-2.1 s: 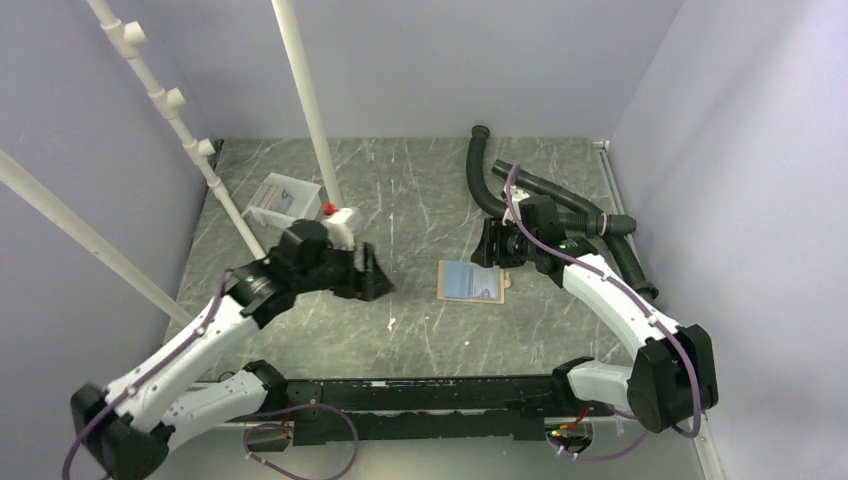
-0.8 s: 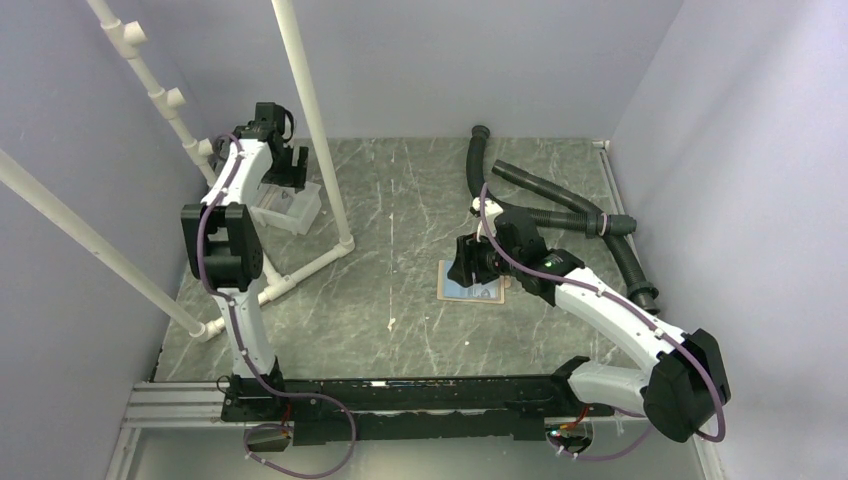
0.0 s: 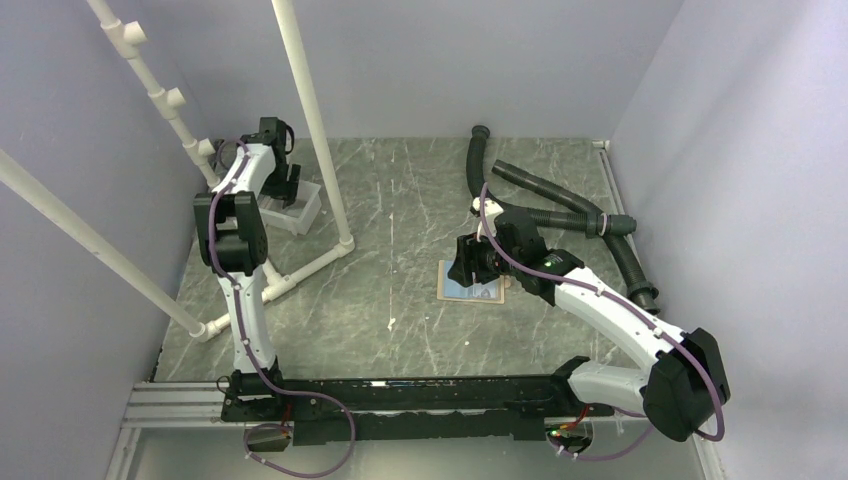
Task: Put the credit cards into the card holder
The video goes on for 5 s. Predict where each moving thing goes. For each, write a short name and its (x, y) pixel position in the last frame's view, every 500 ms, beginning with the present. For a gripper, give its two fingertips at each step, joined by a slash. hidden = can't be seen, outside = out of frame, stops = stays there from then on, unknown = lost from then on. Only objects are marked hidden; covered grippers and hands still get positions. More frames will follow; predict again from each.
silver credit card: (281, 202) (281, 202) (281, 202) (281, 202) (279, 202) (277, 201) (274, 200) (273, 199) hidden (356, 254) (457, 289)
robot's left gripper: (252, 202)/(283, 207) (257, 199)/(276, 203) (254, 198)/(277, 202) (247, 197)/(274, 203) (250, 196)/(271, 200) (251, 195)/(267, 198) (257, 197)/(263, 198) (266, 196)/(266, 196) (254, 192)/(254, 192) (379, 286)/(379, 286) (462, 289)/(462, 289)
robot's right gripper: (449, 274)/(466, 267) (449, 274)/(466, 267) (449, 274)/(466, 267) (449, 274)/(466, 267) (449, 274)/(466, 267) (449, 274)/(466, 267) (449, 274)/(466, 267) (449, 275)/(466, 268) (448, 279)/(466, 272) (482, 273)/(492, 275) (487, 280)/(495, 281)

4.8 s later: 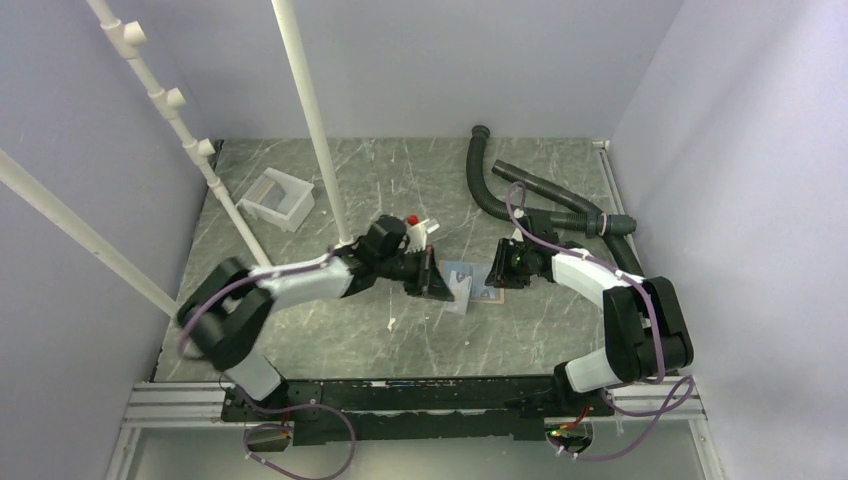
silver credit card: (457, 290) (458, 287) (459, 285) (463, 284) (469, 279) (472, 278) (475, 278) (480, 279) stops
robot's left gripper: (453, 297)/(453, 297) (460, 280)/(460, 280) (457, 290)/(457, 290) (462, 287)/(462, 287) (462, 283)/(462, 283) (465, 281)/(465, 281) (467, 281)/(467, 281) (468, 285)/(481, 282) (473, 287)/(493, 290) (470, 287)/(494, 291) (471, 290)/(496, 298)

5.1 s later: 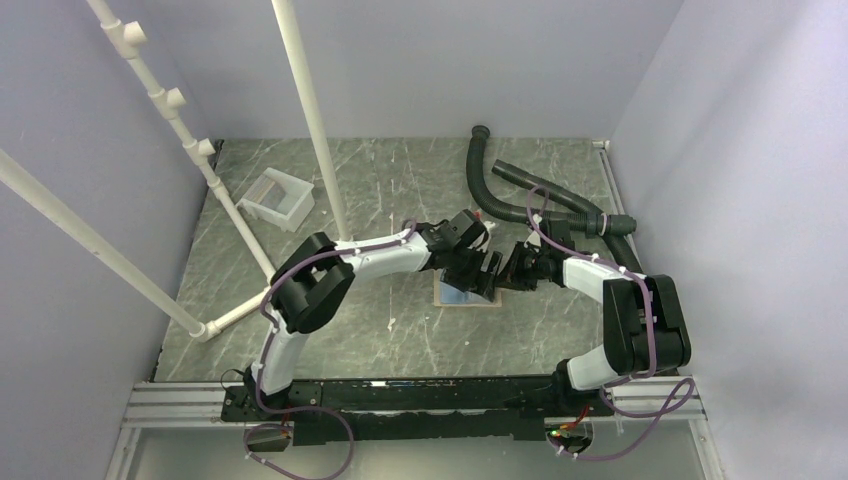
robot's left gripper: (466, 289)/(492, 298) (473, 290)/(498, 298) (467, 288)/(492, 295) (477, 291)/(501, 299) (436, 290)/(462, 299) (358, 293)/(386, 295) (445, 295)/(457, 296) (464, 287)/(467, 287) (467, 291)/(467, 291) (462, 290)/(475, 291) (360, 296)/(390, 296)

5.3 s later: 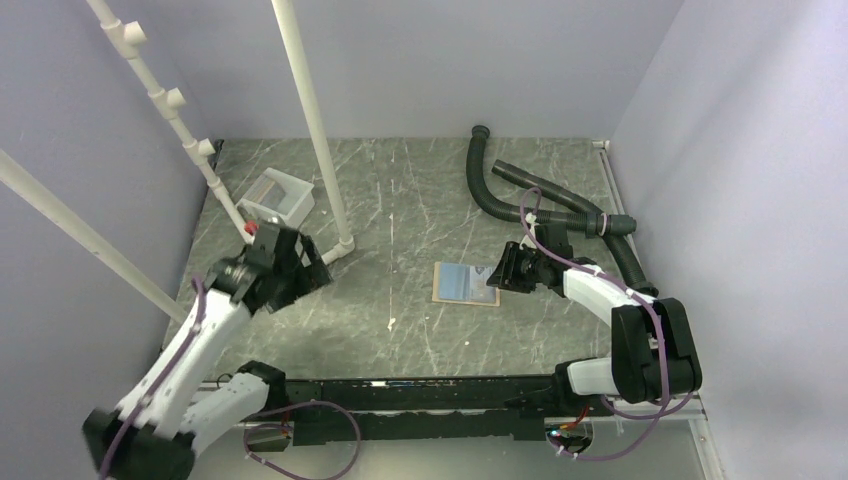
silver credit card: (272, 195) (272, 195) (272, 195) (273, 198) (272, 198) (271, 198) (271, 195) (273, 188) (262, 190) (313, 230) (387, 258)
robot's left gripper: (294, 299)/(329, 280) (243, 197)/(280, 188) (242, 187)/(277, 190) (243, 196)/(276, 202) (242, 194)/(271, 200) (247, 195)/(267, 199) (254, 193)/(265, 195) (260, 189)/(262, 190) (256, 183)/(256, 183) (303, 229)/(303, 229) (384, 264)/(384, 264)
robot's right gripper: (488, 282)/(498, 284) (487, 281)/(497, 284) (485, 282)/(494, 284) (484, 282)/(494, 285) (483, 283)/(492, 285) (483, 283)/(492, 285) (483, 282)/(492, 284) (481, 282)/(491, 285) (481, 282)/(491, 285) (464, 290)/(475, 290) (409, 262)/(415, 259)

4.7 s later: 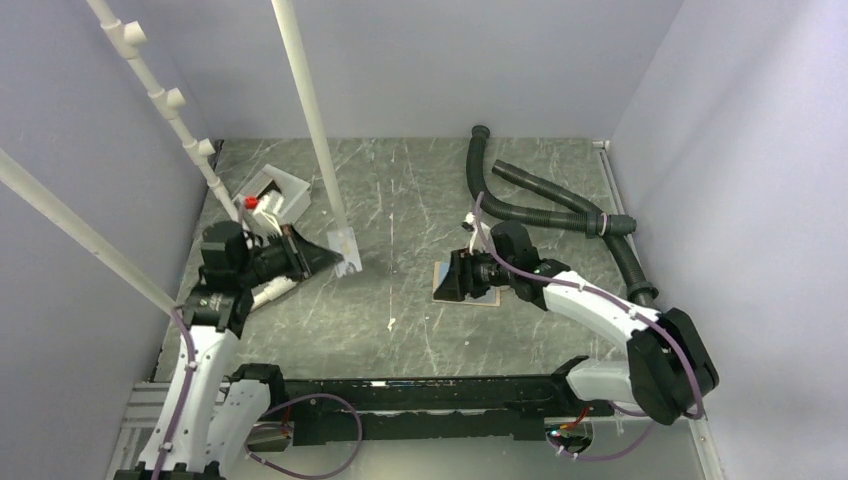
silver credit card: (344, 251) (394, 256) (397, 247) (410, 248) (449, 268) (480, 284) (479, 285) (476, 284) (474, 282) (472, 280) (468, 279)
robot's left gripper: (341, 255)/(341, 255) (395, 258)/(395, 258) (393, 252)/(393, 252) (397, 248)/(397, 248) (417, 253)/(435, 257) (452, 284)/(452, 284) stops
robot's right gripper: (434, 294)/(447, 290) (405, 254)/(408, 254) (418, 256)/(417, 252) (412, 247)/(412, 247) (477, 255)/(477, 255) (487, 285)/(487, 285) (487, 287)/(487, 287) (485, 283)/(485, 283) (479, 286)/(479, 286) (478, 281)/(478, 281) (471, 280)/(473, 282)

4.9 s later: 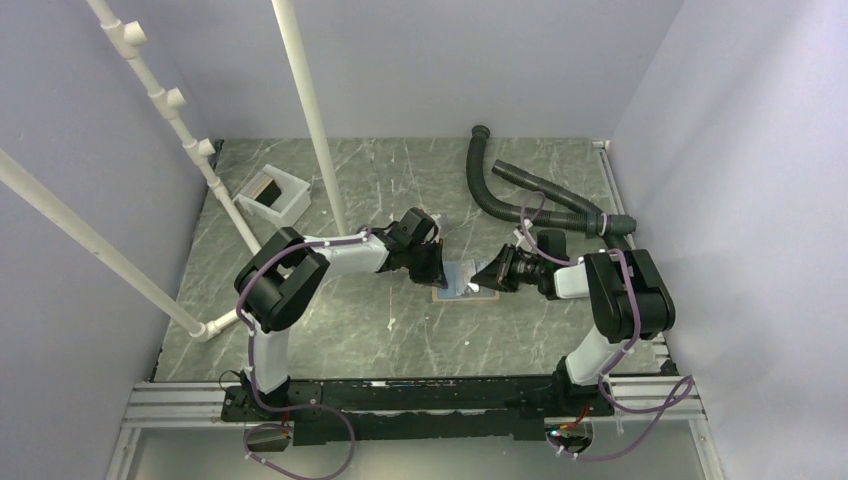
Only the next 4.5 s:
robot's left gripper: (446, 286)/(446, 286) (436, 281)/(438, 281) (432, 283)/(432, 283) (434, 282)/(434, 282) (434, 282)/(434, 282) (428, 283)/(432, 283) (437, 284)/(440, 284) (439, 278)/(447, 275) stops
robot's right gripper: (471, 279)/(472, 280) (477, 274)/(485, 277) (461, 276)/(468, 278) (457, 277)/(468, 279) (450, 272)/(464, 275) (456, 272)/(470, 273) (460, 279)/(462, 279) stops

